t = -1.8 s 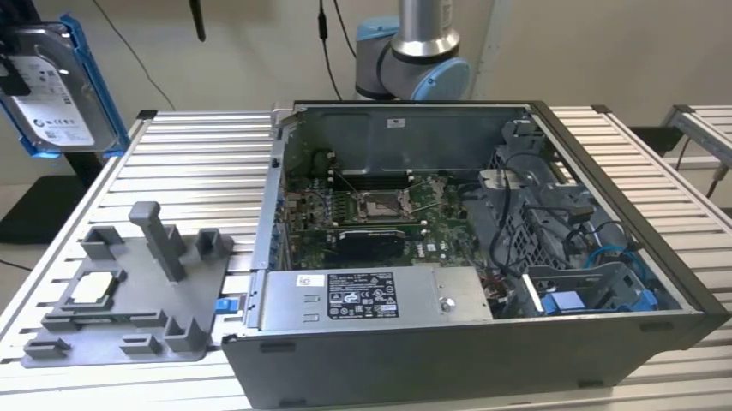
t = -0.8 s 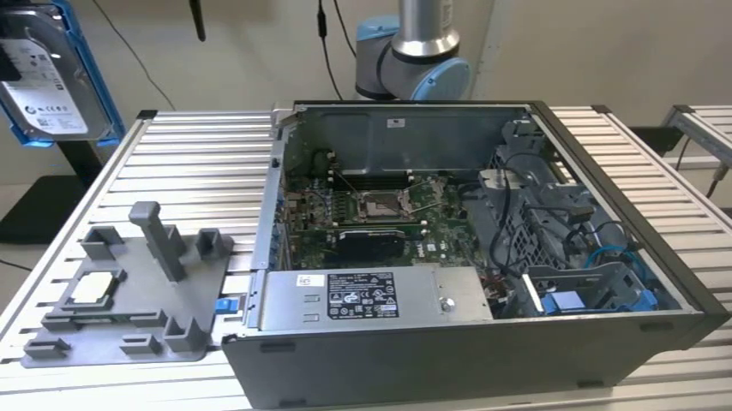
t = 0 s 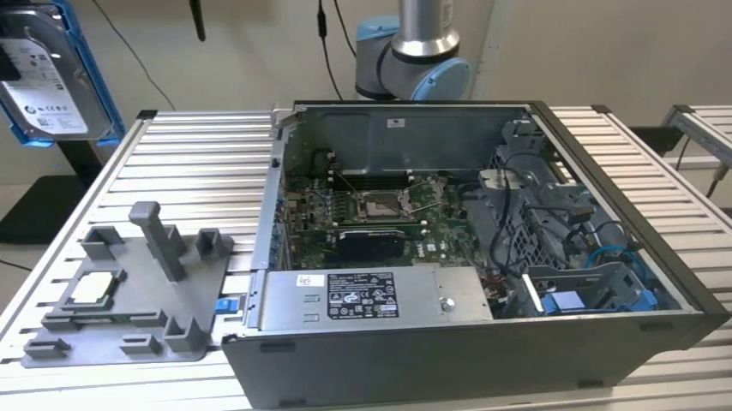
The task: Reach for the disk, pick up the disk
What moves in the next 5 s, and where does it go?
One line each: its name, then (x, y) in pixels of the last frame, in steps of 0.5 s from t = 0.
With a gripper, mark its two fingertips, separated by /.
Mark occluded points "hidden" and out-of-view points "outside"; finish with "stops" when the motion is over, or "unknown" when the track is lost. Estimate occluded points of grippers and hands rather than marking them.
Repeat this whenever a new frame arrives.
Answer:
hard disk in blue caddy: (46, 74) (41, 66) (35, 54) (38, 49) (47, 49) (64, 49) (80, 49) (100, 49) (120, 49) (136, 49) (150, 49)
gripper: (21, 76)/(21, 76) (14, 64)/(14, 64) (5, 50)/(5, 50) (13, 49)/(13, 49) (27, 49)/(27, 49) (41, 49)/(41, 49) (61, 48)/(61, 48) (81, 48)/(81, 48) (99, 47)/(99, 47) (116, 47)/(116, 47) (129, 47)/(129, 47)

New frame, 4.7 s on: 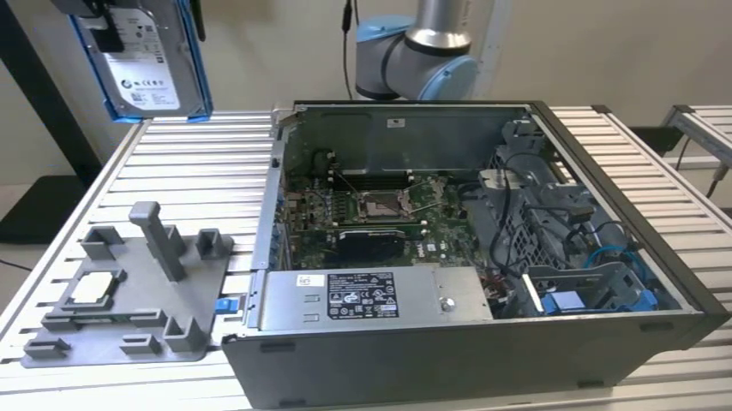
hard disk in blue caddy: (142, 49) (155, 49) (169, 48) (182, 48) (198, 48) (217, 47) (234, 47) (250, 46) (267, 45) (284, 42) (302, 38)
gripper: (121, 47)/(121, 47) (135, 47)/(135, 47) (150, 46)/(150, 46) (163, 46)/(163, 46) (179, 46)/(179, 46) (200, 45)/(200, 45) (220, 45)/(220, 45) (233, 45)/(233, 45) (246, 43)/(246, 43) (253, 31)/(253, 31) (274, 28)/(274, 28)

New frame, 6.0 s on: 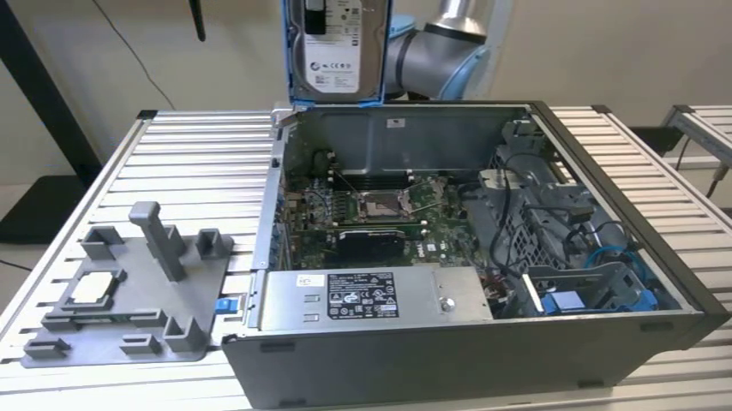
hard disk in blue caddy: (337, 32) (358, 31) (380, 31) (399, 31) (418, 31) (435, 30) (453, 30) (470, 30) (488, 30) (506, 30) (523, 30)
gripper: (317, 27)/(317, 27) (338, 27)/(338, 27) (358, 26)/(358, 26) (378, 26)/(378, 26) (397, 26)/(397, 26) (415, 26)/(415, 26) (432, 25)/(432, 25) (450, 25)/(450, 25) (468, 25)/(468, 25) (485, 25)/(485, 25) (503, 24)/(503, 24)

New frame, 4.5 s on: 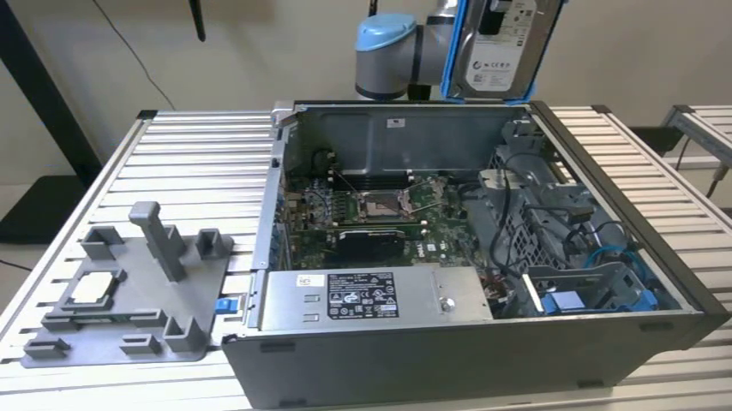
hard disk in blue caddy: (506, 30) (523, 30) (537, 30) (544, 29) (552, 29) (555, 29) (555, 29) (558, 31) (563, 34) (571, 41) (580, 49)
gripper: (485, 25)/(485, 25) (503, 24)/(503, 24) (518, 24)/(518, 24) (531, 24)/(531, 24) (535, 24)/(535, 24) (535, 24)/(535, 24) (535, 24)/(535, 24) (537, 25)/(537, 25) (542, 29)/(542, 29) (549, 35)/(549, 35) (558, 42)/(558, 42)

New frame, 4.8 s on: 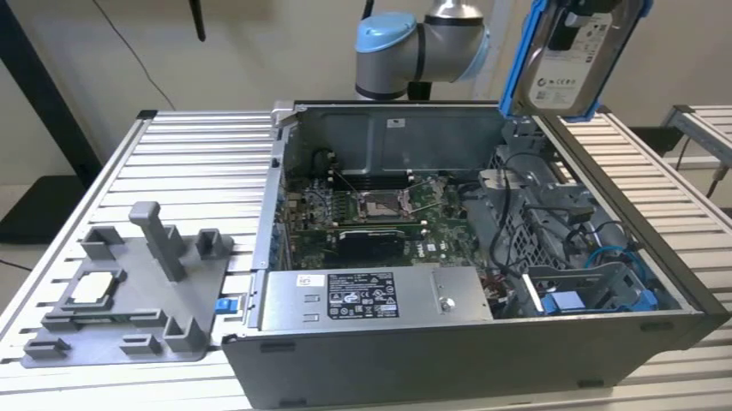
hard disk in blue caddy: (575, 46) (587, 53) (597, 60) (607, 68) (618, 76) (631, 87) (640, 97) (649, 107) (655, 117) (652, 127) (655, 141)
gripper: (555, 39)/(555, 39) (563, 46)/(563, 46) (573, 54)/(573, 54) (584, 63)/(584, 63) (596, 73)/(596, 73) (608, 82)/(608, 82) (620, 92)/(620, 92) (633, 104)/(633, 104) (637, 113)/(637, 113) (635, 123)/(635, 123) (637, 136)/(637, 136)

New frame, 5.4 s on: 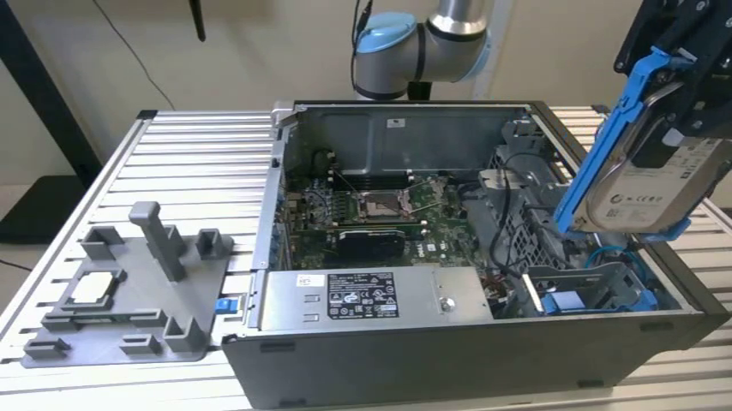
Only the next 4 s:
hard disk in blue caddy: (658, 153) (654, 166) (650, 178) (644, 187) (639, 197) (633, 206) (628, 216) (625, 219) (622, 223)
gripper: (640, 148)/(640, 148) (639, 163)/(639, 163) (633, 173)/(633, 173) (626, 184)/(626, 184) (621, 192)/(621, 192) (616, 200)/(616, 200) (613, 206)/(613, 206) (609, 211)/(609, 211) (607, 213)/(607, 213)

